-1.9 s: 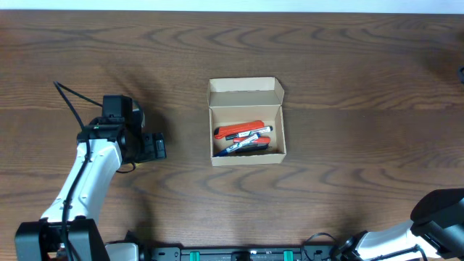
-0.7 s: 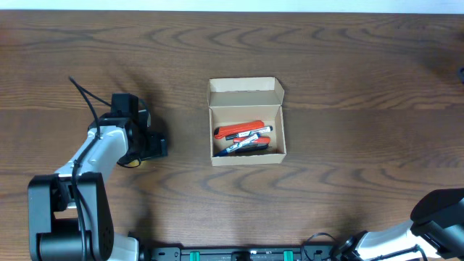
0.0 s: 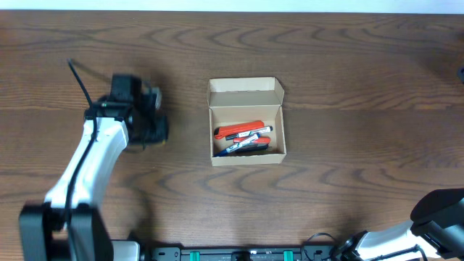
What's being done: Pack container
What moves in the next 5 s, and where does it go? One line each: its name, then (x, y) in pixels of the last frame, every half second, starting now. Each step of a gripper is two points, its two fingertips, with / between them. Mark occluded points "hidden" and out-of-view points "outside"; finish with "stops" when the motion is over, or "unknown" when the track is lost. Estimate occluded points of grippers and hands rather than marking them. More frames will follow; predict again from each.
yellow tape roll: (155, 136) hidden hidden hidden (238, 128) stops
robot's left gripper: (162, 132)/(164, 132) (233, 108)/(233, 110) (249, 133)/(249, 135) (239, 132)/(241, 145) (235, 93)/(243, 114) (146, 47)/(147, 47) (157, 88)/(157, 88) (172, 109)/(172, 108) (184, 112)/(184, 112) (191, 95)/(191, 95) (191, 97)/(191, 97)
robot's right gripper: outside outside outside outside (461, 65)/outside (417, 54)/(417, 54) (368, 76)/(368, 76) (316, 96)/(316, 96) (313, 98)/(313, 98) (301, 98)/(301, 98) (289, 94)/(289, 94)

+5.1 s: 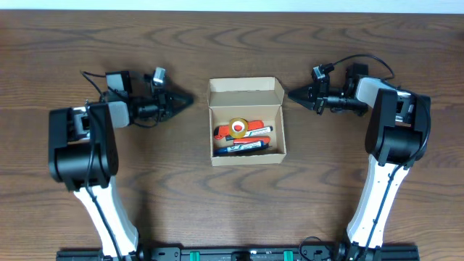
cardboard box with lid: (246, 122) (246, 122) (246, 122) (246, 122) (246, 121) (246, 121) (246, 121) (246, 117) (245, 112) (245, 110) (246, 119)
robot's left gripper: (192, 101)/(192, 101) (201, 101)/(201, 101) (206, 92)/(206, 92) (207, 92)/(207, 92) (207, 100)/(207, 100) (207, 100)/(207, 100) (207, 100)/(207, 100) (208, 100)/(208, 100) (208, 99)/(208, 99) (212, 97)/(212, 97) (214, 79)/(214, 79)
robot's right gripper: (289, 94)/(289, 94) (289, 95)/(289, 95) (286, 97)/(286, 97) (280, 97)/(280, 97) (280, 97)/(280, 97) (276, 101)/(276, 101) (274, 106)/(274, 106) (272, 105)/(272, 105) (269, 95)/(269, 95) (270, 88)/(270, 88) (268, 86)/(268, 86)

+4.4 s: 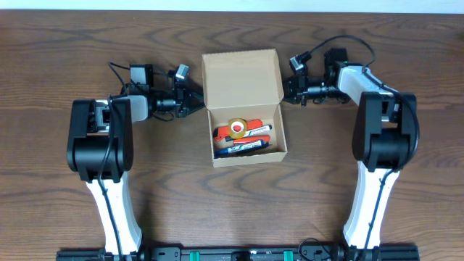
cardboard box with lid: (244, 108) (245, 117) (246, 127) (247, 134) stops
robot's left gripper: (211, 99)/(211, 99) (212, 82)/(212, 81) (211, 88)/(212, 88) (108, 118)/(132, 114) (99, 119)/(123, 115) (101, 120)/(125, 115) (102, 121)/(126, 116) (98, 116)/(134, 107) (103, 97)/(142, 92) (106, 146)/(147, 144) (116, 153)/(154, 150)
robot's right gripper: (269, 91)/(269, 91) (270, 83)/(270, 83) (283, 91)/(283, 91) (273, 98)/(274, 98) (246, 130)/(246, 130) (257, 145)/(257, 145) (255, 150)/(255, 150) (266, 86)/(298, 81) (354, 50)/(398, 55) (350, 127)/(393, 132) (340, 148)/(380, 154)

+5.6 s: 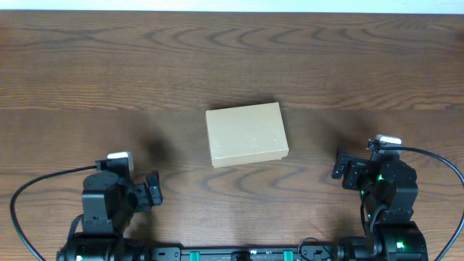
robot's left gripper: (119, 178)/(156, 174) (120, 184)/(156, 179) (119, 184)/(156, 179) (119, 184)/(156, 179) (119, 184)/(156, 179) (119, 184)/(156, 179) (119, 184)/(156, 179) (115, 162)/(153, 159) (111, 146)/(149, 143) stops
robot's right gripper: (340, 148)/(380, 154) (342, 141)/(382, 147) (326, 137)/(368, 133) (318, 144)/(359, 138) (315, 149)/(355, 143) stops

